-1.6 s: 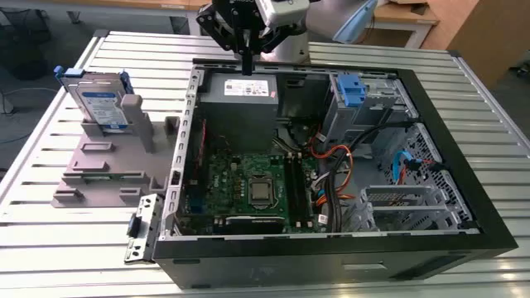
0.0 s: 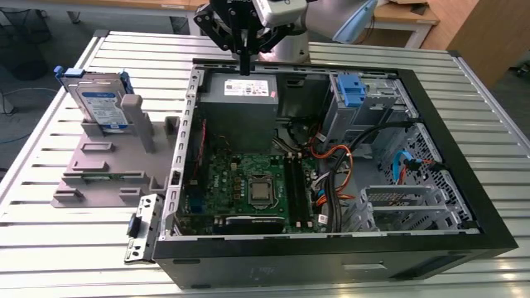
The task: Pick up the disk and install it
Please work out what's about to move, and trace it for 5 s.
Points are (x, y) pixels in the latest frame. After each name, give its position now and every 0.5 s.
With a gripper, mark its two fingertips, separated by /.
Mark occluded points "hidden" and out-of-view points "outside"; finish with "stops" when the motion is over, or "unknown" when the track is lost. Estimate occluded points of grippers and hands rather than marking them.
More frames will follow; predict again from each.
black robot gripper: (243, 74)/(248, 74) (242, 74)/(248, 74) (242, 74)/(248, 74) (241, 74)/(247, 74) (241, 74)/(247, 74) (235, 74)/(241, 74) (230, 74)/(235, 74) (224, 74)/(230, 74) (215, 74)/(221, 74) (206, 73)/(212, 73) (196, 73)/(203, 73)

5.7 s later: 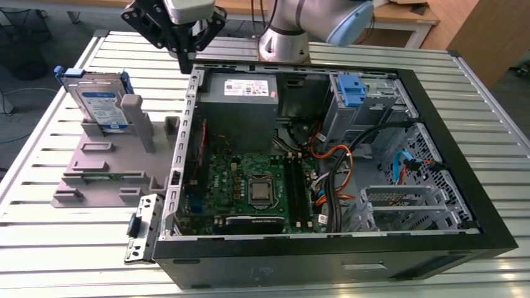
black robot gripper: (183, 73)/(190, 73) (176, 73)/(182, 73) (174, 73)/(181, 73) (172, 73)/(179, 73) (170, 73)/(176, 73) (166, 73)/(173, 73) (162, 73)/(169, 73) (159, 72)/(166, 72) (156, 72)/(162, 72) (152, 72)/(158, 72) (146, 72)/(153, 72)

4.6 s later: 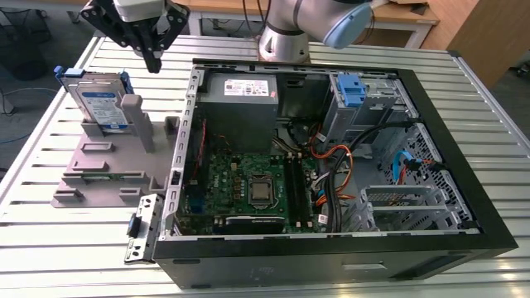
black robot gripper: (151, 72)/(157, 72) (145, 72)/(152, 72) (139, 72)/(145, 72) (131, 71)/(137, 71) (123, 71)/(130, 71) (115, 71)/(122, 71) (107, 70)/(114, 70) (101, 70)/(107, 70) (97, 70)/(103, 70) stops

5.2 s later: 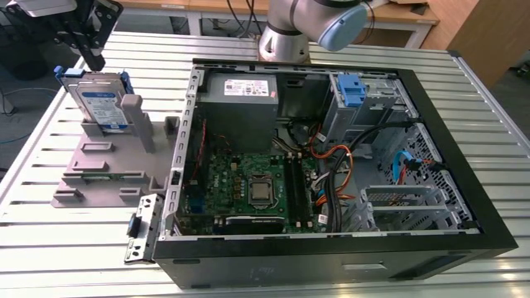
black robot gripper: (94, 70)/(100, 70) (93, 70)/(100, 70) (92, 70)/(99, 70) (90, 71)/(96, 71) (87, 71)/(94, 71) (85, 71)/(92, 71) (82, 71)/(89, 71) (82, 70)/(88, 70) stops

